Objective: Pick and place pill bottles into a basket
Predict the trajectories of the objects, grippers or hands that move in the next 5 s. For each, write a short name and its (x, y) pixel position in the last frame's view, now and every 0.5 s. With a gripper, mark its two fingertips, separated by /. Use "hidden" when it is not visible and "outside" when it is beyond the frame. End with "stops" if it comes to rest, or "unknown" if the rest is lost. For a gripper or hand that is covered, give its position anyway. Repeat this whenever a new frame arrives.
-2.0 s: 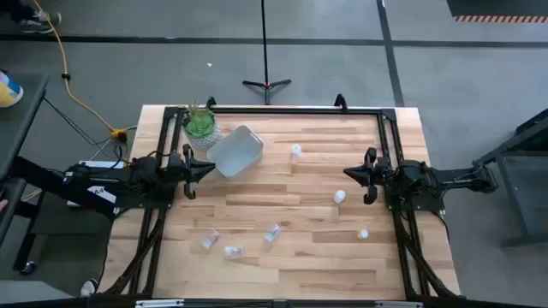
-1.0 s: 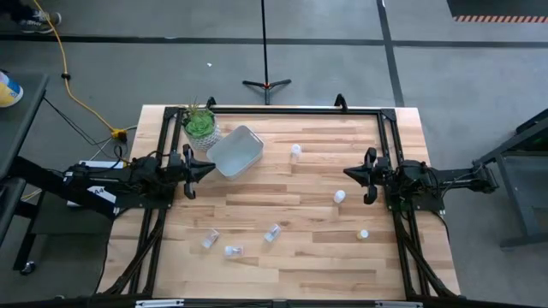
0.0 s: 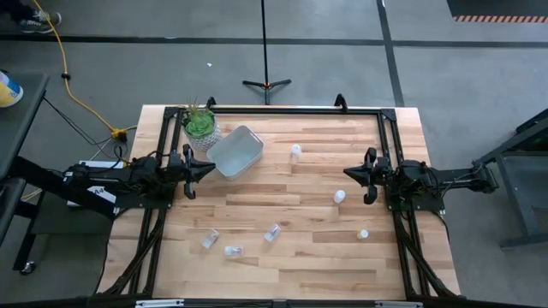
robot's right gripper: (343, 171)/(343, 171) (343, 171)/(343, 171) (343, 171)/(343, 171) (346, 164)/(346, 164) (351, 156)/(350, 153) (333, 171)/(336, 162) (337, 193)/(340, 182) (338, 197)/(342, 184) (335, 199)/(339, 186) stops

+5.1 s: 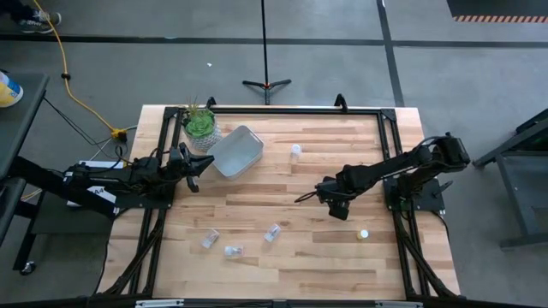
white pill bottle: hidden hidden (283, 162) (266, 135) (251, 135) (247, 144) (246, 147) (243, 149) stops
robot's right gripper: (338, 199)/(340, 191) (315, 198)/(318, 192) (278, 162)/(281, 156) (263, 136)/(267, 130) (249, 137)/(253, 132) (254, 151)/(258, 145) (254, 153)/(259, 145) (249, 140)/(255, 131) (280, 131)/(286, 122) (290, 145)/(297, 137) (293, 154)/(299, 147)

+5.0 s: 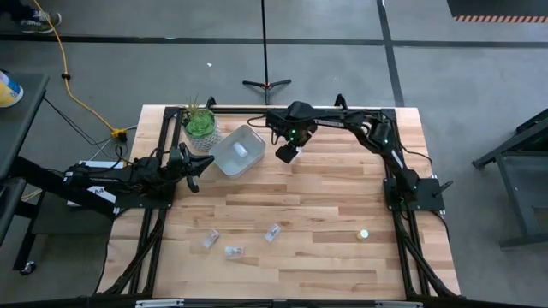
robot's right gripper: (293, 154)/(299, 147) (286, 165)/(288, 156) (289, 166)/(285, 157) (290, 168)/(286, 159) (295, 170)/(290, 161) (293, 172)/(290, 165) (283, 178)/(282, 171) (240, 151)/(242, 145) (242, 145)/(246, 140) (245, 146)/(250, 140) (235, 140)/(238, 132)

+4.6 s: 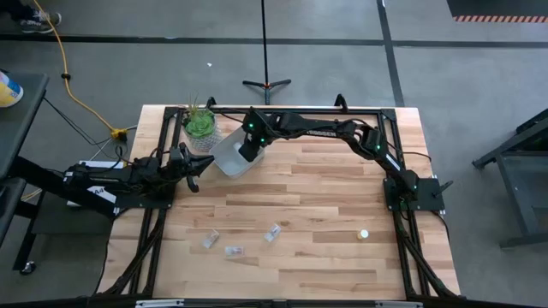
robot's right gripper: (245, 147)/(250, 141) (240, 146)/(241, 139) (307, 186)/(308, 178) (344, 226)/(347, 214) (360, 239)/(363, 225) (359, 240)/(361, 225) (361, 240)/(364, 227) (361, 239)/(362, 230) (356, 240)/(358, 234) (304, 196)/(305, 190) (262, 144)/(264, 138)

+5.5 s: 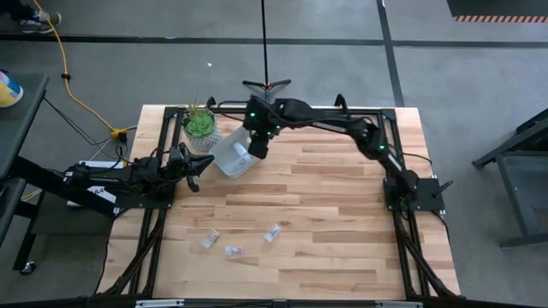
clear bottle with white cap: (272, 233) (272, 233) (272, 233) (272, 233) (272, 233) (272, 233) (272, 233) (272, 233) (272, 233) hidden (250, 132)
robot's right gripper: (252, 141)/(254, 136) (259, 152)/(261, 147) (259, 152)/(261, 146) (252, 148)/(255, 141) (260, 197)/(255, 189) (270, 227)/(259, 215) (277, 236)/(266, 225) (277, 234)/(268, 224) (278, 237)/(272, 229) (273, 224)/(269, 217) (243, 161)/(245, 154)

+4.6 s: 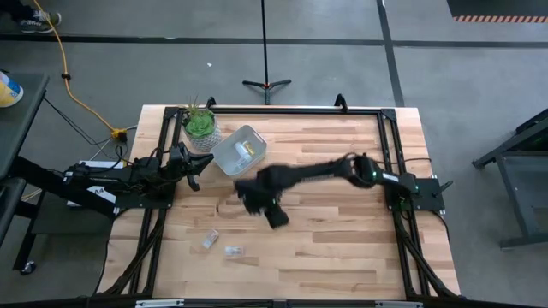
clear bottle with white cap: hidden (250, 132) (250, 132) (253, 139) (253, 143) stops
robot's left gripper: (212, 155)/(213, 157) (212, 155)/(213, 157) (212, 155)/(213, 157) (212, 154)/(213, 157) (212, 154)/(213, 157) (212, 154)/(213, 156) (212, 154)/(213, 157) (211, 153)/(212, 156) (208, 147)/(209, 150) (209, 149)/(211, 154) (199, 136)/(194, 143)
robot's right gripper: (268, 214)/(265, 206) (246, 151)/(249, 145) (251, 145)/(255, 140) (255, 149)/(260, 143) (255, 151)/(262, 144) (248, 130)/(249, 122) (322, 139)/(322, 138) (359, 155)/(359, 155) (349, 166)/(349, 166) (350, 157)/(350, 157) (348, 157)/(348, 157)

